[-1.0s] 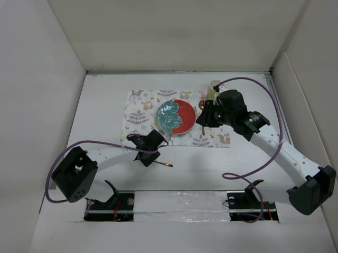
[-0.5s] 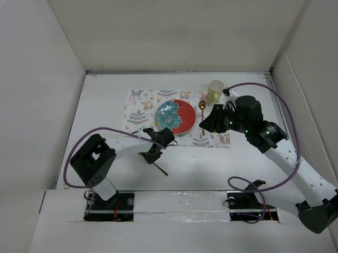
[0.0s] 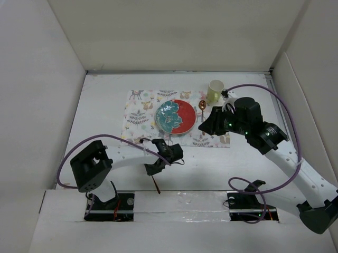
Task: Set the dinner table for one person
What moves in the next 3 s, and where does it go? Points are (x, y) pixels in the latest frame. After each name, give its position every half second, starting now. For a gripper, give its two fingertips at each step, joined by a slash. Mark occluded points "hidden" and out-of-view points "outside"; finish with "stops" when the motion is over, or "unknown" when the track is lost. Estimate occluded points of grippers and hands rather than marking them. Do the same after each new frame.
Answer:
copper fork: (152, 174) (148, 130) (146, 118) (148, 116) stops
robot's left gripper: (149, 172)/(151, 172) (147, 127)/(149, 126) (145, 113)/(147, 113) (148, 112)/(149, 112) (148, 116)/(150, 116) (142, 112)/(153, 113) (120, 84)/(136, 78)
robot's right gripper: (198, 127)/(202, 127) (205, 123)/(209, 123) (209, 125)/(213, 126) (212, 126)/(216, 127) (213, 127)/(217, 127) (215, 126)/(217, 127) (241, 92)/(249, 94)

